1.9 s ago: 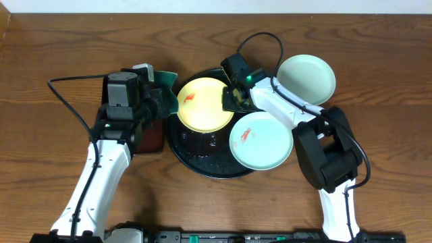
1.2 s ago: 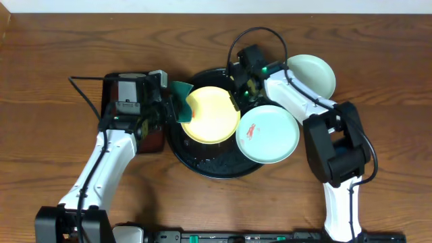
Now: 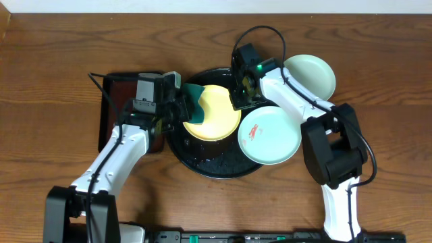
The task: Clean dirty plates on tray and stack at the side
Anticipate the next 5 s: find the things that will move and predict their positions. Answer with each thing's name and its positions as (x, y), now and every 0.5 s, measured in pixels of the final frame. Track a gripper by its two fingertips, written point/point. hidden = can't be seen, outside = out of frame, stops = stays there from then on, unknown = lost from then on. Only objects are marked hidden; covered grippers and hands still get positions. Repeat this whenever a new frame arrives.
green and yellow sponge: (193, 103) (208, 110) (194, 104) (195, 97) (203, 97) (197, 97) (191, 93) (196, 100) (195, 109) (180, 98) (152, 91)
robot's left gripper: (191, 105)/(193, 105) (206, 112)/(208, 112) (186, 108)/(188, 108) (183, 92)/(186, 92) (205, 101)/(206, 101) (191, 97)/(193, 97) (175, 85)/(177, 84) (201, 106)/(203, 106) (191, 113)/(193, 112) (166, 95)/(168, 95) (135, 93)/(137, 92)

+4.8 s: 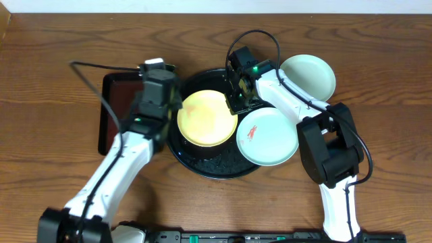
yellow plate: (207, 118) (216, 97) (215, 85) (218, 80) (247, 73) (305, 65) (326, 80) (326, 80) (326, 80) (314, 80) (306, 79)
green and yellow sponge: (169, 86) (132, 97) (132, 105) (134, 107) stops
robot's left gripper: (160, 85)/(162, 85) (120, 101)/(121, 100) (126, 107)/(128, 106) stops
robot's right gripper: (234, 108)/(234, 108) (237, 81)/(237, 81) (223, 64)/(223, 64) (218, 63)/(218, 63) (262, 54)/(262, 54) (340, 53)/(340, 53) (319, 66)/(337, 70) (349, 69)/(355, 72) (369, 92)/(369, 92) (344, 91)/(344, 91) (332, 93)/(339, 95)

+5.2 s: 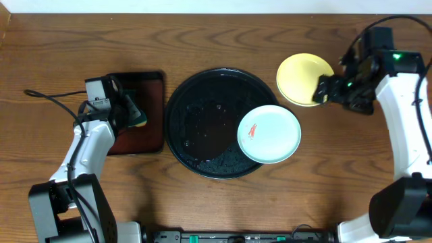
light green plate: (269, 134) (269, 134) (267, 134) (253, 125) (233, 116) (223, 121) (223, 120) (223, 119) (221, 122) stops
green and yellow sponge: (134, 108) (134, 108) (134, 108) (134, 108) (135, 109) (136, 111) (129, 92) (148, 92) (204, 109) (220, 122) (209, 115)
robot's left gripper: (128, 110)/(130, 109) (128, 110)/(130, 109) (128, 110)/(130, 109) (128, 110)/(129, 109) (128, 108)/(130, 107) (131, 113)/(133, 112) (126, 96)/(128, 95) (145, 95)/(147, 94) (202, 111)/(204, 111) (218, 124)/(220, 123) (195, 116)/(197, 116)
robot's right gripper: (312, 100)/(345, 108) (282, 138)/(307, 144) (290, 146)/(293, 147) (286, 120)/(286, 120) (254, 120)/(254, 120) (252, 122)/(252, 122) (250, 117)/(250, 117) (251, 116)/(251, 116) (247, 118)/(247, 118) stops

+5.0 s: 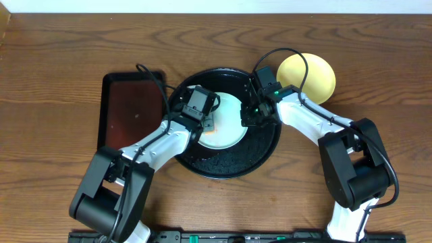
light green plate: (219, 121) (219, 121) (219, 121) (219, 121) (223, 122) (223, 113) (223, 101) (223, 91) (227, 85) (241, 81) (294, 68)
green and yellow sponge: (209, 115) (213, 108) (217, 115) (199, 109) (157, 94) (142, 98) (135, 107) (129, 114) (128, 114) stops
robot's left gripper: (195, 116)/(197, 116) (204, 105)/(206, 105) (212, 117)/(214, 117) (192, 111)/(194, 111) (154, 90)/(156, 89) (132, 111)/(134, 110) (125, 113)/(126, 112) (122, 117)/(131, 112) (111, 110)/(131, 98) (108, 107)/(130, 94) (108, 107)/(130, 94)
robot's right gripper: (246, 121)/(246, 121) (246, 121)/(246, 121) (246, 121)/(246, 121) (246, 122)/(246, 122) (249, 120)/(249, 120) (250, 88)/(250, 88) (228, 76)/(228, 76) (230, 74)/(230, 74) (242, 67)/(242, 67) (273, 70)/(273, 70) (327, 78)/(327, 78)

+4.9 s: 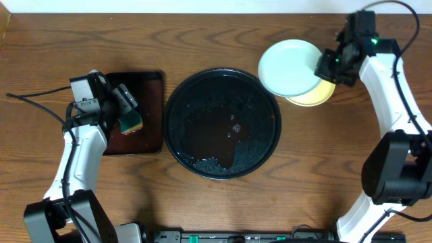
light green plate: (291, 68) (306, 70) (306, 79) stops
robot's left gripper: (108, 107)/(130, 94) (108, 107)/(130, 94) (107, 107)/(130, 94) (107, 107)/(130, 94) (107, 107)/(130, 94) (107, 107)/(130, 94) (107, 107)/(130, 94) (107, 107)/(130, 94) (107, 107)/(130, 94) (94, 110)/(118, 96) (89, 120)/(116, 108)
robot's right gripper: (322, 75)/(322, 75) (333, 80)/(333, 80) (323, 88)/(337, 96) (291, 125)/(327, 132) (288, 153)/(327, 150) (315, 134)/(354, 130) (312, 145)/(349, 139) (312, 140)/(347, 136) stops

